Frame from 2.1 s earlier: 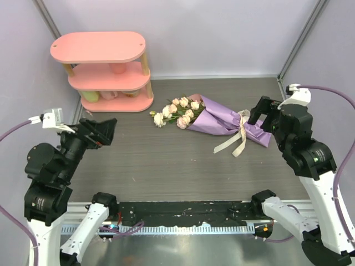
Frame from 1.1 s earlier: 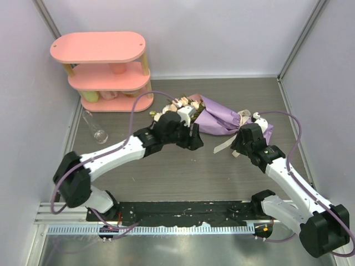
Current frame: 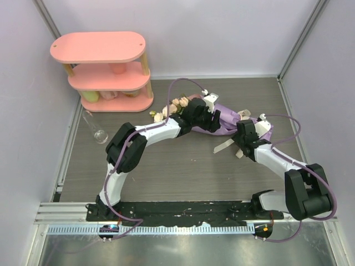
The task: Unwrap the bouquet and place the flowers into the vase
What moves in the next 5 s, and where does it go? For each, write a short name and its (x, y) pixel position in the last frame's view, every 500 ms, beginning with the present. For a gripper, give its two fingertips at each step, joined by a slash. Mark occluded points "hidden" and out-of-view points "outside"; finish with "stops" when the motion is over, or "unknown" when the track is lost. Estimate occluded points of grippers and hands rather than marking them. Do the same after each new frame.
cream ribbon: (238, 134) (238, 134) (239, 131) (240, 119) (241, 113) (234, 122) (227, 132) (219, 146) (214, 149) stops
robot's left gripper: (211, 121)/(220, 126) (212, 120)/(220, 125) (210, 119)/(218, 123) (204, 121)/(212, 124) stops
robot's right gripper: (237, 137)/(243, 142) (233, 136)/(238, 140) (235, 131)/(235, 131) (243, 85)/(243, 85) (249, 83)/(249, 83) (249, 87)/(249, 87) (221, 124)/(221, 124) (224, 138)/(239, 144) (241, 121)/(252, 128) (242, 122)/(245, 124) (252, 110)/(252, 110)

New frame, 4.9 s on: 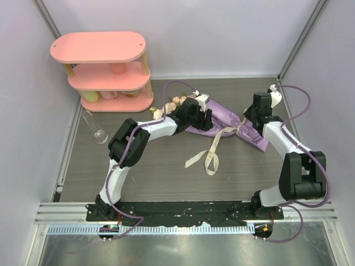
purple and pink wrapping paper: (222, 122) (225, 115) (224, 115) (224, 115) (224, 115) (224, 115) (224, 115) (224, 115) (223, 114) (223, 115) (224, 117)
cream ribbon: (215, 148) (220, 141) (218, 143) stops
robot's left gripper: (204, 123)/(213, 126) (204, 123)/(213, 127) (204, 124)/(213, 128) (215, 118)/(223, 122) (209, 121)/(217, 124) (209, 121)/(217, 124) (209, 121)/(217, 124) (209, 121)/(217, 124) (210, 122)/(218, 124) (227, 115)/(233, 118) (226, 119)/(230, 120)
robot's right gripper: (250, 113)/(250, 113) (260, 97)/(260, 97) (250, 99)/(260, 105) (238, 112)/(239, 113) (242, 120)/(243, 120) (241, 117)/(243, 118) (241, 117)/(244, 118) (240, 118)/(241, 118) (241, 116)/(241, 116) (241, 118)/(241, 118) (240, 122)/(241, 123)

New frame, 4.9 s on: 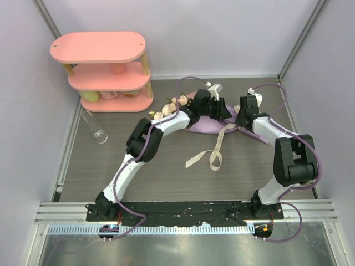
robot's left gripper: (228, 116)/(232, 116) (224, 121)/(228, 121) (224, 121)/(228, 121) (223, 121)/(228, 121) (222, 120)/(226, 120) stops
robot's right gripper: (240, 122)/(241, 123) (239, 122)/(241, 123) (239, 123)/(241, 123) (239, 123)/(241, 123) (240, 121)/(240, 121) (242, 107)/(242, 107) (239, 126)/(242, 126) (237, 124)/(240, 125) (233, 121)/(237, 122) (231, 119)/(231, 119) (233, 107)/(233, 107)

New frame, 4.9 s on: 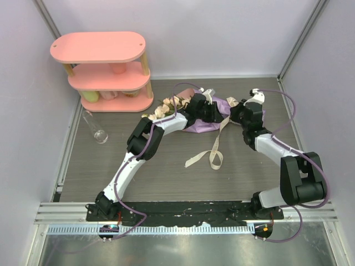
cream ribbon: (216, 141) (216, 141) (215, 141) (216, 141) (217, 140) (221, 132) (228, 123) (272, 79) (319, 91) (306, 123) (294, 156)
robot's left gripper: (220, 120)/(224, 120) (220, 120)/(224, 120) (220, 120)/(224, 120) (220, 120)/(224, 120) (220, 120)/(223, 120) (220, 120)/(224, 120) (220, 120)/(224, 120) (221, 122)/(224, 122) (223, 122)/(227, 122) (227, 113)/(232, 114) (224, 110)/(232, 112)
robot's right gripper: (232, 109)/(232, 109) (232, 114)/(236, 115) (229, 118)/(233, 118) (228, 118)/(230, 118) (226, 118)/(226, 118) (235, 105)/(235, 105) (244, 97)/(244, 97) (318, 28)/(318, 28) outside outside outside

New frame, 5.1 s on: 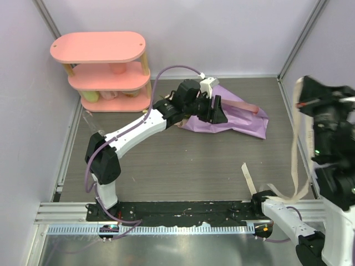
purple and pink wrapping paper: (225, 112) (225, 112) (225, 111) (225, 110) (226, 109) (227, 108) (227, 108) (229, 107) (232, 106) (232, 107) (234, 113)
cream ribbon: (290, 165) (279, 164) (268, 162) (253, 172) (253, 177) stops
robot's left gripper: (218, 117)/(227, 120) (203, 127)/(212, 131) (191, 139)/(198, 144) (184, 144)/(191, 149) (175, 147)/(184, 152) (177, 145)/(186, 150) (179, 146)/(188, 152) (180, 144)/(191, 149) (185, 145)/(195, 149) (178, 143)/(187, 149) (174, 147)/(181, 155)
robot's right gripper: (307, 76)/(307, 76) (298, 97)/(298, 97) (305, 132)/(305, 132) (265, 146)/(265, 146) (256, 171)/(256, 171) (256, 170)/(257, 171) (246, 138)/(259, 149) (246, 96)/(252, 101) (251, 90)/(258, 97) (239, 105)/(244, 110) (235, 136)/(241, 141)

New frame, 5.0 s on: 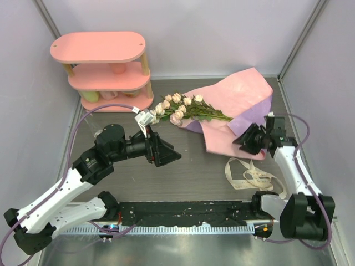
purple and pink wrapping paper: (234, 114) (229, 127) (230, 127) (234, 127) (239, 127) stops
robot's left gripper: (174, 147)/(181, 155) (183, 149)/(193, 154) (189, 147)/(199, 151) (189, 147)/(199, 151) (181, 145)/(191, 151) (172, 147)/(183, 153) (170, 149)/(181, 155) (168, 150)/(179, 156) (168, 150)/(180, 156) (171, 150)/(183, 155) (174, 144)/(185, 147)
robot's right gripper: (234, 142)/(240, 147) (229, 130)/(236, 135) (224, 128)/(232, 130) (286, 136)/(292, 142) (251, 117)/(258, 124) (224, 111)/(229, 115) (208, 115)/(211, 111) (212, 118)/(214, 114) (213, 116)/(213, 115) (219, 111)/(219, 110) (217, 114)/(217, 113)

